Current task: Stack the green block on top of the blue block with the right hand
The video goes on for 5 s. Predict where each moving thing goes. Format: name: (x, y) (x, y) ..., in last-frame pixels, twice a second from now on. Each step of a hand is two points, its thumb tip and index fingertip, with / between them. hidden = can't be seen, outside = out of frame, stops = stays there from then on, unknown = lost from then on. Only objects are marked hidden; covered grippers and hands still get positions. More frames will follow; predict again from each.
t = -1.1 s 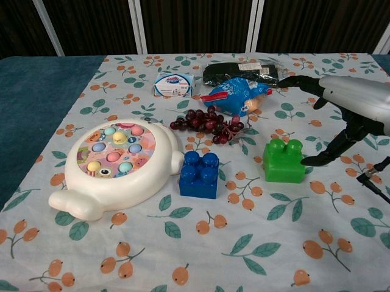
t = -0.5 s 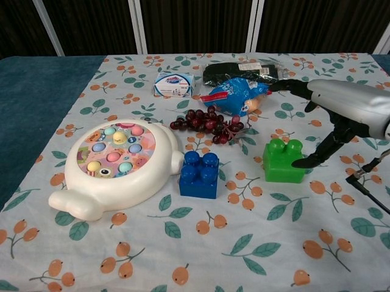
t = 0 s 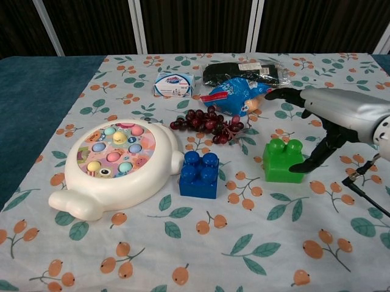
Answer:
green block: (284, 161) (284, 161) (285, 162) (283, 160) (253, 121) (225, 127) (207, 135) (207, 134) (200, 138) (196, 141) (197, 142)
right robot hand: (290, 169)/(266, 97) (283, 180)/(264, 135) (282, 180)/(267, 147) (279, 176)/(266, 145) (251, 138)/(235, 103) (221, 145)/(207, 108) (201, 153)/(189, 118) (200, 152)/(192, 117) (192, 155)/(186, 120) (188, 158)/(184, 123) (189, 159)/(185, 125)

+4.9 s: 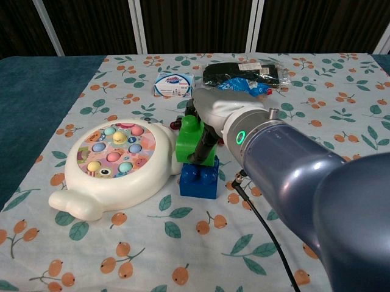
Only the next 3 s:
green block: (196, 141) (201, 145) (207, 150) stops
blue block: (199, 175) (199, 178) (205, 180) stops
right robot hand: (188, 158)/(184, 124) (193, 162)/(187, 127) (200, 167)/(198, 129) (200, 168)/(198, 127) (203, 167)/(195, 116) (220, 162)/(209, 96) (332, 123)/(316, 45)

